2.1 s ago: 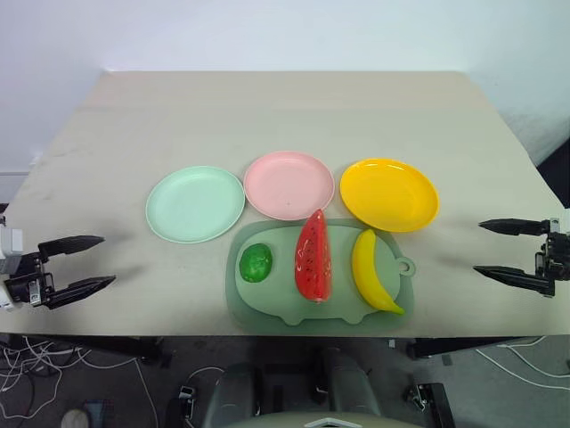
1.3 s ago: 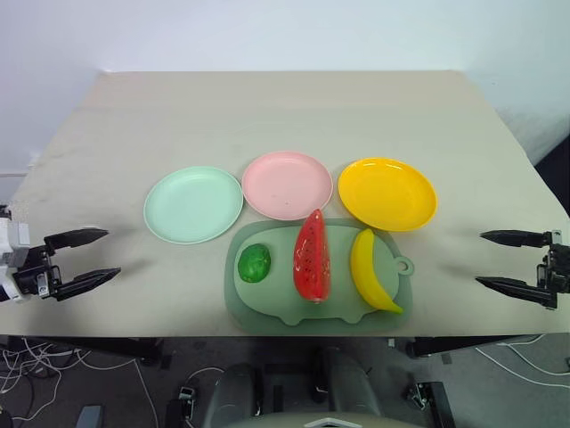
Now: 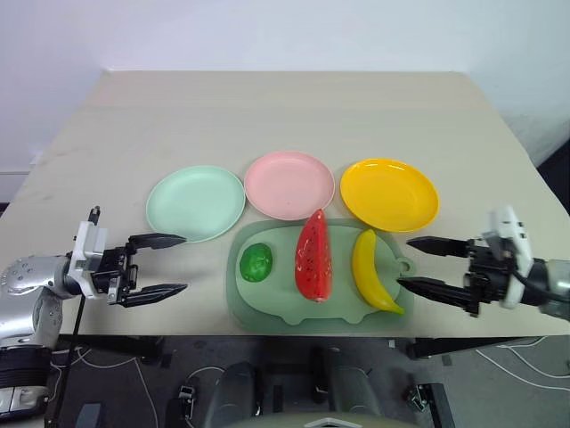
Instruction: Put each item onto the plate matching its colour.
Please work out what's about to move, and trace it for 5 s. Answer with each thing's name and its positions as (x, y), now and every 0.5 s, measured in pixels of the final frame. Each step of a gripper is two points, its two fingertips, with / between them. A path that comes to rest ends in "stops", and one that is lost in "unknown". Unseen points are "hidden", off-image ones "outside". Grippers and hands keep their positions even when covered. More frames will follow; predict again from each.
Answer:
yellow banana: (370, 275) (371, 273) (371, 270) (377, 247) (387, 185) (388, 190) stops
red watermelon slice: (313, 259) (313, 259) (313, 259) (313, 259) (313, 259) (313, 259) (311, 263) (309, 270) (307, 275) (302, 230) (297, 170)
left gripper: (186, 240)/(187, 285) (199, 243)/(200, 290) (208, 246)/(209, 292) (207, 246)/(209, 291) (204, 245)/(208, 289) (201, 244)/(205, 287) (202, 240)/(207, 284) (207, 240)/(212, 284) (208, 243)/(214, 287) (209, 239)/(215, 283) (210, 236)/(216, 279)
right gripper: (406, 242)/(396, 280) (388, 257)/(372, 282) (376, 267)/(360, 284) (385, 246)/(369, 263) (389, 183)/(374, 195) (356, 187)/(331, 202) (325, 214)/(300, 228) (308, 251)/(288, 265) (304, 268)/(288, 282) (301, 225)/(286, 237) (298, 167)/(283, 175)

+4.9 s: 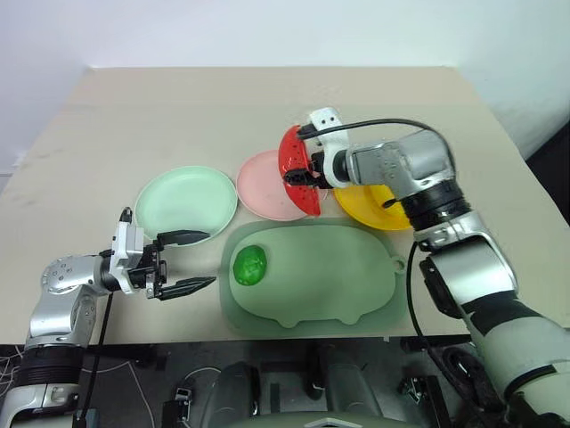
left gripper: (210, 235)/(216, 278) (210, 237)/(216, 281) (210, 228)/(214, 273) (228, 230)/(223, 276) (253, 229)/(249, 271) (265, 219)/(257, 260) (272, 212)/(258, 252) (281, 212)/(255, 252) (286, 194)/(287, 226) (287, 204)/(308, 219) (282, 239)/(299, 243)
right gripper: (297, 170)/(283, 177) (298, 154)/(281, 163) (367, 161)/(350, 188) (406, 208)/(401, 252) (408, 213)/(399, 256) (407, 214)/(396, 255) (403, 213)/(390, 253) (398, 212)/(384, 250) (391, 216)/(377, 253) (379, 216)/(366, 253) (376, 218)/(364, 253)

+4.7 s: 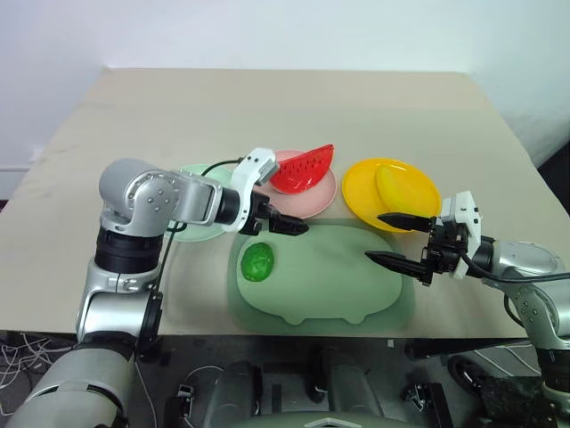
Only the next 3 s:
green lime: (255, 263) (261, 266) (265, 266) (276, 255) (243, 231) (209, 207) (200, 200)
left gripper: (289, 225)/(309, 228) (277, 248)/(293, 253) (269, 260)/(282, 268) (278, 253)/(291, 264) (243, 229)/(259, 239) (209, 205)/(227, 214) (194, 194)/(217, 207)
right gripper: (377, 217)/(364, 252) (376, 219)/(363, 253) (376, 219)/(362, 253) (377, 218)/(362, 252) (376, 213)/(362, 247) (374, 208)/(362, 242) (373, 205)/(360, 239)

